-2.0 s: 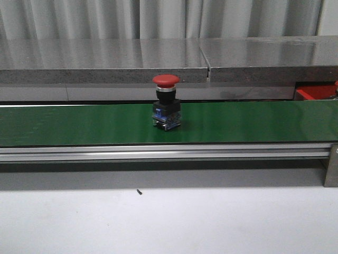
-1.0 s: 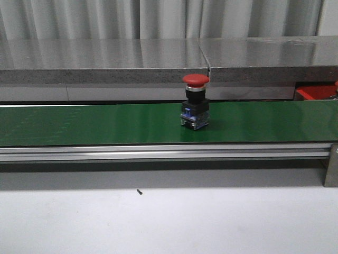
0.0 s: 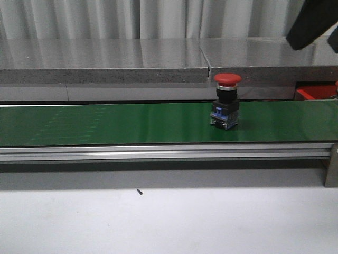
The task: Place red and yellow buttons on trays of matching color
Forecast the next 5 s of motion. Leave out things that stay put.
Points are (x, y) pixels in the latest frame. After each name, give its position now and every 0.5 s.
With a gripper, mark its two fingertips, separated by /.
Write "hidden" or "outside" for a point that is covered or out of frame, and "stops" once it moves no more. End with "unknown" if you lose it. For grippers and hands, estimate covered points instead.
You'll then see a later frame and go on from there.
red mushroom push button: (226, 102) (240, 101) (252, 101) (257, 101) hidden hidden hidden hidden hidden hidden hidden
robot's right gripper: (299, 38)/(332, 45) (252, 71)/(277, 73) (244, 86)/(263, 85) (260, 63)/(276, 64) outside outside outside outside outside outside outside

